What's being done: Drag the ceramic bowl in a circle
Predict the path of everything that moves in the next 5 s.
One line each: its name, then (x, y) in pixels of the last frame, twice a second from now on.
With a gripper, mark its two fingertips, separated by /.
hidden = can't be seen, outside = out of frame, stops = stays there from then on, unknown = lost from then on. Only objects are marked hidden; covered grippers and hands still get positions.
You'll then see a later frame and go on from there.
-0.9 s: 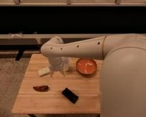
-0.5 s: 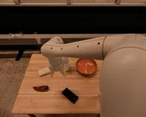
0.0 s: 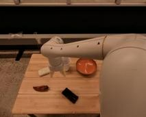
orange ceramic bowl: (86, 66) (86, 66) (86, 66) (86, 66) (86, 66) (86, 66) (86, 66) (92, 68) (97, 70) (97, 72) (91, 70)
robot's right gripper: (52, 77)/(66, 76) (52, 77)/(66, 76) (51, 77)/(66, 76) (57, 73)/(70, 70) (68, 66)/(80, 63) (74, 68)/(84, 66) (74, 72)/(84, 69) (79, 73)/(84, 72) (87, 72)/(87, 72) (87, 75)/(88, 75) (79, 77)/(80, 76)

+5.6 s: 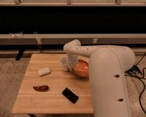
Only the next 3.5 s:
orange ceramic bowl: (83, 69) (88, 65) (91, 65) (91, 70) (89, 73) (86, 71) (84, 70) (81, 70)
robot's right gripper: (72, 70)/(72, 70) (76, 65)/(77, 64) (81, 65)/(82, 65) (82, 70)/(82, 70) (76, 74)/(77, 73) (69, 73)/(73, 72) (66, 72)/(77, 68) (67, 71)/(80, 68)

